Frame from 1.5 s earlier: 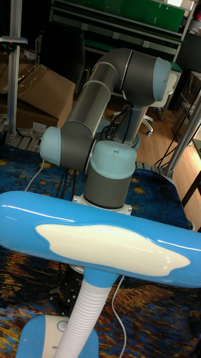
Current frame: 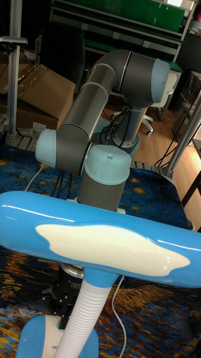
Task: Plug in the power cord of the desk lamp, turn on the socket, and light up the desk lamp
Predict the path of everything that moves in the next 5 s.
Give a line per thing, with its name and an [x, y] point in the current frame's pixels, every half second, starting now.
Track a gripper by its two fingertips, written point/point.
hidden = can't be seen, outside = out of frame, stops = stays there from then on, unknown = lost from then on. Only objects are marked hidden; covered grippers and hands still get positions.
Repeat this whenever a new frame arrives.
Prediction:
black two-finger gripper: [61, 329]/[63, 330] [62, 332]/[64, 333] [62, 332]/[64, 333] [62, 332]/[64, 332] [62, 332]/[64, 333] [61, 334]/[63, 334] [60, 336]/[63, 336] [60, 333]/[63, 334] [61, 330]/[64, 331] [62, 327]/[64, 328] [64, 315]/[67, 316]

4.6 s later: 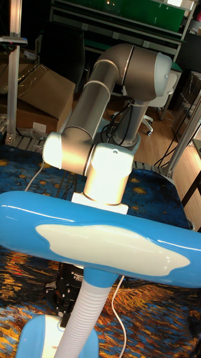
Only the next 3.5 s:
black two-finger gripper: [62, 327]/[64, 327] [65, 312]/[68, 313] [68, 298]/[71, 298] [72, 284]/[75, 285] [77, 273]/[80, 273] [82, 261]/[84, 262] [85, 252]/[88, 253] [84, 253]/[87, 254]

